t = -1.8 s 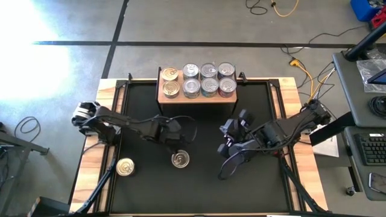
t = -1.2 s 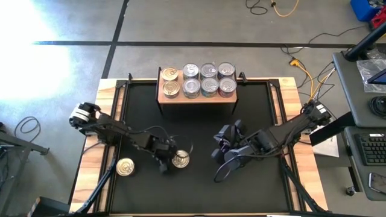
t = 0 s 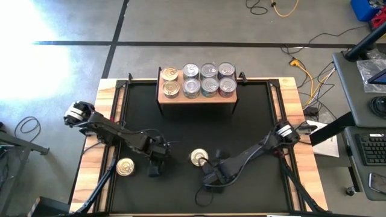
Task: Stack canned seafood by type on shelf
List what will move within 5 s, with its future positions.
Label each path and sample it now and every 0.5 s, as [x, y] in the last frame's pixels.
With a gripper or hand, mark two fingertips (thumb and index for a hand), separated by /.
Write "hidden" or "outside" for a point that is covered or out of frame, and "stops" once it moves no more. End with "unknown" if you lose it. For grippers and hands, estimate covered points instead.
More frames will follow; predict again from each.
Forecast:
gold-lidded can: [199, 157] [194, 156] [185, 154] [176, 153] [176, 154] [185, 158] [194, 161] [195, 161] [195, 160] [195, 160] hidden
left gripper: [169, 156]/[171, 153] [170, 156]/[171, 152] [172, 156]/[173, 151] [173, 159]/[176, 148] [177, 162]/[180, 146] [184, 166]/[188, 150] [190, 170]/[196, 154] [191, 170]/[198, 154] [192, 169]/[198, 153] stops
right gripper: [200, 166]/[208, 156] [189, 164]/[192, 148] [185, 162]/[186, 146] [179, 161]/[179, 145] [180, 160]/[180, 145] [186, 165]/[187, 149] [192, 170]/[195, 153] stops

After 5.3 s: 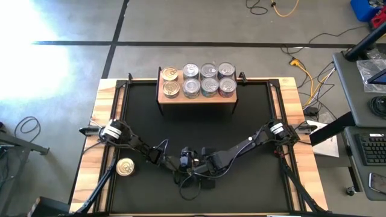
gold-lidded can: hidden [185, 160] [175, 133] [170, 98] [168, 75] [169, 69] [169, 67] [169, 68] [168, 69] [166, 66] [164, 64]
left gripper: [195, 170]/[200, 156] [187, 169]/[191, 154] [175, 142]/[178, 126] [171, 107]/[171, 91] [171, 83]/[169, 67] [171, 77]/[169, 62] [170, 75]/[170, 59] [170, 76]/[171, 61] [169, 77]/[171, 62] [166, 74]/[169, 59] [163, 72]/[166, 57]
right gripper: [189, 169]/[191, 154] [187, 167]/[189, 151] [186, 152]/[186, 135] [180, 125]/[181, 111] [173, 96]/[175, 82] [168, 75]/[171, 62] [167, 73]/[171, 59] [167, 74]/[171, 60] [167, 74]/[171, 61] [169, 69]/[172, 56] [173, 59]/[176, 47]

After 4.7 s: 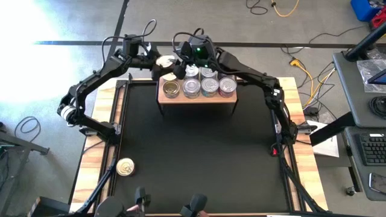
gold-lidded can: [165, 63] [163, 64] [163, 66] [165, 67] [167, 67] [170, 66] [171, 66] [173, 69] stops
left gripper: [165, 72]/[167, 57] [162, 72]/[165, 57] [162, 74]/[167, 60] [164, 75]/[169, 60] [167, 74]/[170, 60] [170, 74]/[172, 60] [171, 74]/[173, 60] [175, 77]/[173, 61] stops
right gripper: [171, 66]/[174, 52] [175, 54]/[178, 43] [180, 59]/[182, 49] [180, 59]/[182, 50] [178, 58]/[180, 50] [175, 57]/[178, 49] [175, 59]/[178, 51] [174, 64]/[176, 57] stops
hand on the left: [141, 212]/[136, 206] [136, 209]/[130, 203] [137, 210]/[132, 204] outside outside outside outside outside [146, 216]/[140, 214] stops
hand on the right: [195, 216]/[200, 212] outside [212, 215]/[217, 207] outside outside outside outside [197, 210]/[201, 201] [194, 206]/[199, 197] stops

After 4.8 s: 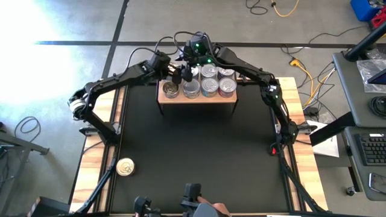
right gripper: [174, 66]/[176, 59] [175, 66]/[176, 60] [176, 66]/[177, 61] [177, 65]/[178, 63] [175, 66]/[176, 63] [173, 66]/[174, 64] [172, 68]/[173, 65] [172, 68]/[172, 65] [171, 68]/[172, 66] stops

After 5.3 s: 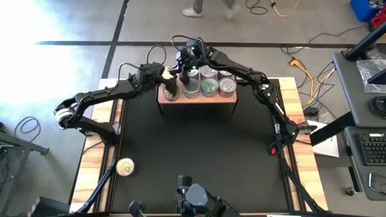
left gripper: [173, 82]/[166, 68] [173, 82]/[166, 68] [173, 82]/[166, 68] [172, 82]/[166, 68] [171, 83]/[166, 68] [171, 83]/[165, 68] [171, 83]/[165, 68] [170, 84]/[163, 68] [168, 83]/[162, 67] [166, 82]/[161, 67] [163, 81]/[160, 67]

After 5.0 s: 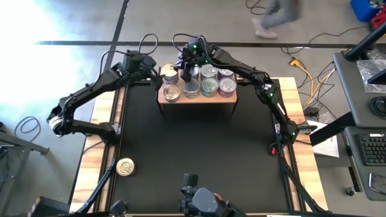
left gripper: [163, 81]/[160, 67] [164, 81]/[160, 67] [164, 81]/[160, 67] [164, 81]/[160, 68] [163, 80]/[160, 68] [161, 81]/[158, 71] [157, 84]/[155, 76] [162, 90]/[162, 86] [171, 94]/[171, 91] [170, 97]/[171, 94] [169, 96]/[169, 94]
right gripper: [173, 68]/[173, 65] [175, 67]/[176, 64] [177, 66]/[178, 63] [178, 67]/[179, 65] [179, 69]/[179, 66] [179, 68]/[180, 66] [179, 66]/[180, 64] [176, 71]/[177, 68] [175, 82]/[176, 79] [173, 87]/[174, 84] [174, 89]/[174, 85]
hand on the right: [200, 201]/[207, 191] [201, 201]/[208, 192] [202, 201]/[209, 193] [203, 204]/[210, 197] [204, 206]/[211, 199] [205, 209]/[213, 201] [207, 212]/[214, 204] outside outside outside outside

